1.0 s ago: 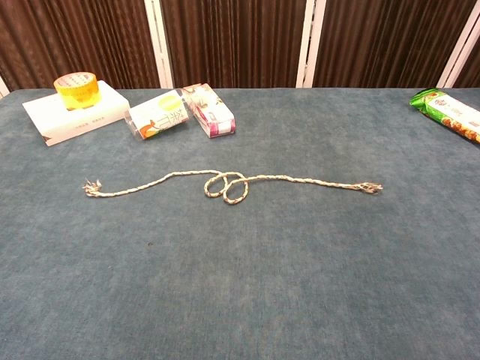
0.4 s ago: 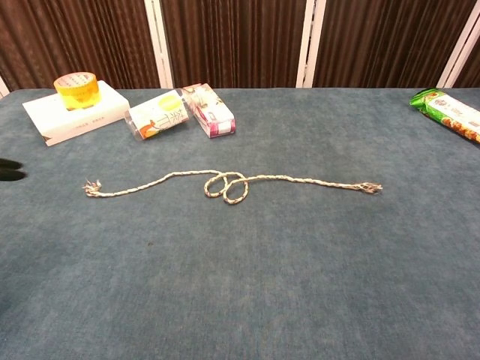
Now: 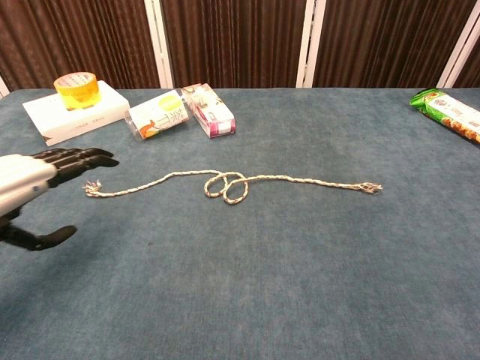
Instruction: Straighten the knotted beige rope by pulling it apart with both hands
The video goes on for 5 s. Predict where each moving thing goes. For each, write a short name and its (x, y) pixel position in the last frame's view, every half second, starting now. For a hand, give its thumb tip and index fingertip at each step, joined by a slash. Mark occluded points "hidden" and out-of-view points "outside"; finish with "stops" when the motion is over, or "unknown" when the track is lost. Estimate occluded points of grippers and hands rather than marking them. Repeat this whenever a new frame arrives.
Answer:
left robot hand: (76, 228)/(119, 163) (106, 203)/(125, 183) (104, 196)/(115, 187) (97, 196)/(103, 191) (95, 197)/(100, 193) (93, 193)/(98, 189) (84, 182)/(89, 179) (74, 178)/(79, 175) (72, 178)/(77, 176) (70, 178)/(75, 176) (67, 176)/(72, 174)
right robot hand: outside outside outside outside outside outside (460, 190)/(424, 146) (365, 179)/(355, 164) (358, 187)/(352, 176) (355, 190)/(351, 183) (355, 187)/(353, 181)

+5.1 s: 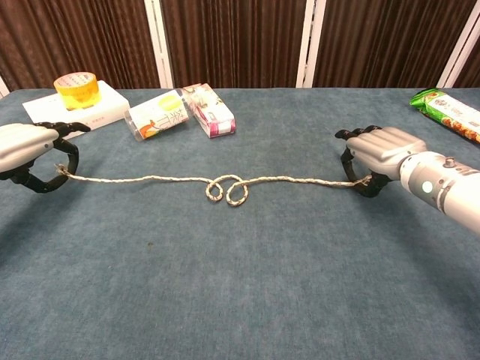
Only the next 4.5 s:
beige rope: (222, 183) (234, 182) (256, 180) (264, 181) (267, 190) (270, 193) stops
left robot hand: (67, 175)/(71, 173) (48, 170)/(53, 166) (31, 171)/(35, 168) (30, 179)/(35, 176) (35, 184)/(40, 181) (41, 190)/(46, 188) (42, 195)/(48, 191) (44, 199)/(59, 174) (22, 186)/(50, 133) outside
right robot hand: (355, 186)/(353, 181) (402, 164)/(400, 158) (463, 153)/(461, 147) (478, 161)/(478, 155) outside outside outside outside outside outside

